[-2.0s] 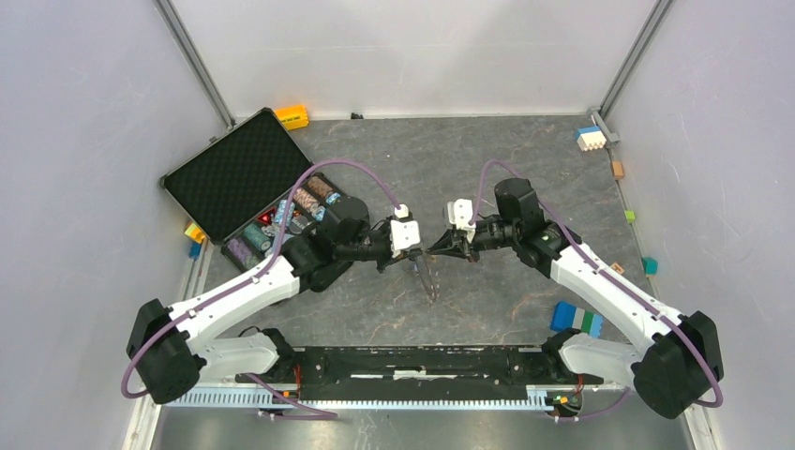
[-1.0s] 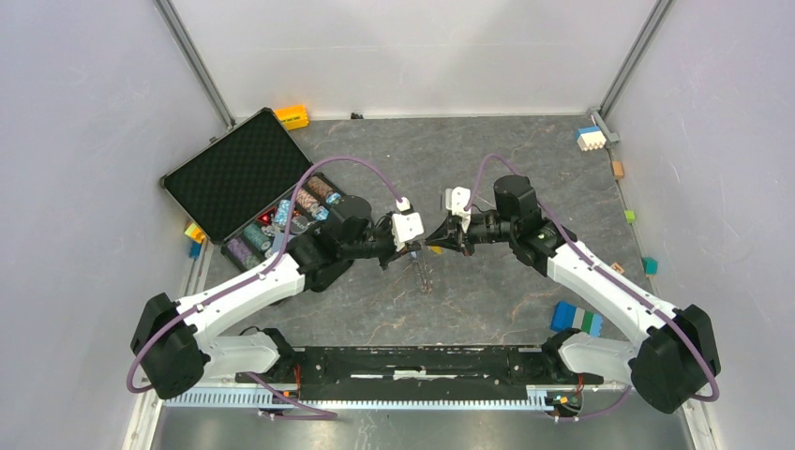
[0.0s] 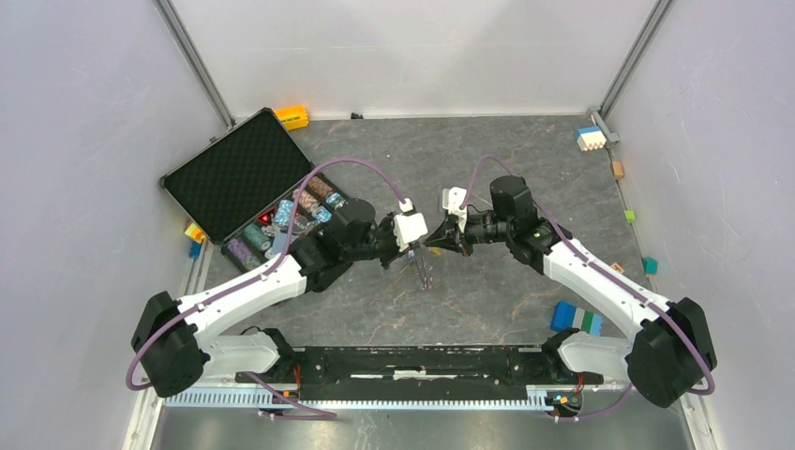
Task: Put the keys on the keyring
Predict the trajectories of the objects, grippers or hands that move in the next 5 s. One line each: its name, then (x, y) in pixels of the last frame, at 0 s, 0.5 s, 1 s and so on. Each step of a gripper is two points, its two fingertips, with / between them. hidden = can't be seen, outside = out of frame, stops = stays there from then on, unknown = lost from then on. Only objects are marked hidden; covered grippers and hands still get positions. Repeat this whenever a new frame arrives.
large metal keyring: (421, 267) (424, 267) (425, 266) (424, 266) (424, 267) (425, 269) (424, 274) (422, 282) (426, 283) stops
yellow-headed key: (434, 250) (426, 251) (427, 250) (430, 246) (429, 249) (430, 253) (426, 256) (428, 263) stops
blue-headed key: (411, 254) (410, 254) (410, 254) (410, 254) (409, 256) (409, 259) (411, 262) (415, 266) stops
robot's left gripper: (420, 244)/(420, 244) (419, 244)/(419, 244) (419, 244)/(419, 244) (420, 244)/(420, 244) (420, 248)/(420, 248) (421, 248)/(421, 248) (421, 251)/(421, 251) (421, 259)/(421, 259) (423, 261)/(423, 261) (423, 260)/(423, 260) (420, 252)/(420, 261)
robot's right gripper: (424, 243)/(424, 243) (423, 244)/(423, 244) (424, 242)/(424, 242) (425, 239)/(425, 239) (426, 240)/(426, 240) (427, 244)/(427, 244) (427, 250)/(427, 246) (431, 258)/(430, 247) (429, 261)/(428, 253) stops

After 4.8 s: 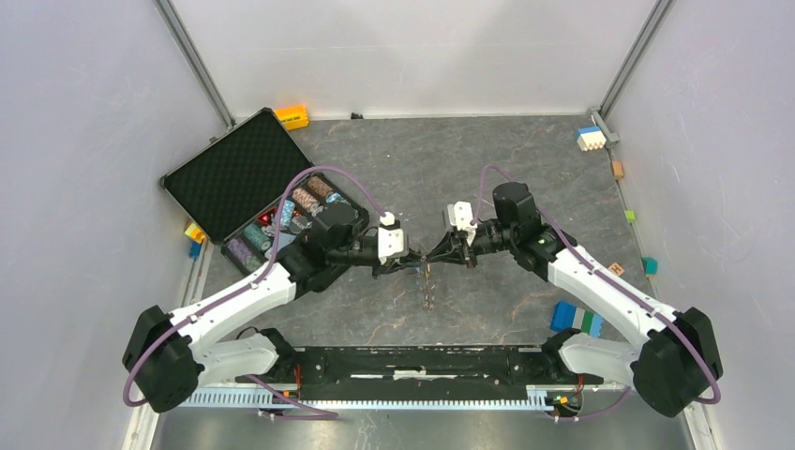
large metal keyring: (427, 282) (429, 276) (429, 274) (426, 273) (414, 272) (416, 273) (423, 273) (420, 275) (414, 277) (419, 280) (422, 278)
robot's right gripper: (426, 258)/(426, 258) (428, 251)/(428, 251) (428, 248)/(428, 248) (426, 248)/(426, 248) (428, 255)/(428, 240) (426, 254)/(426, 242) (426, 250)/(425, 246) stops

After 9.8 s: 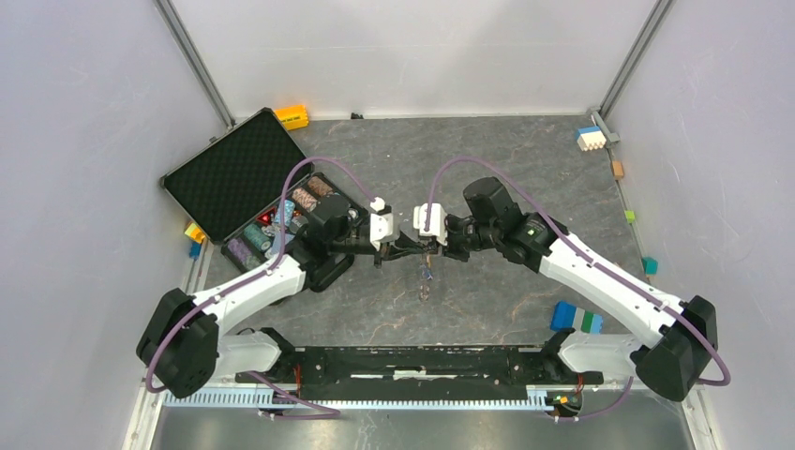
large metal keyring: (426, 275) (422, 276) (422, 280) (420, 280) (414, 280) (410, 280) (416, 281) (417, 281) (415, 281) (416, 280) (426, 274)

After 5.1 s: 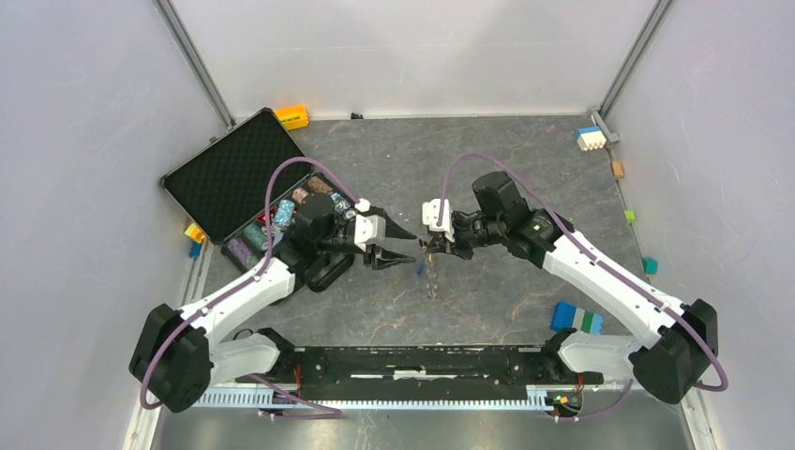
robot's left gripper: (417, 239)/(416, 259) (420, 248)/(419, 263) (423, 246)/(423, 253) (423, 248)/(423, 252) (423, 251)/(423, 252) (422, 254)/(422, 254) (420, 254)/(420, 254) (420, 252)/(420, 252) (419, 252)/(419, 252) (419, 253)/(419, 253) (420, 239)/(420, 253)

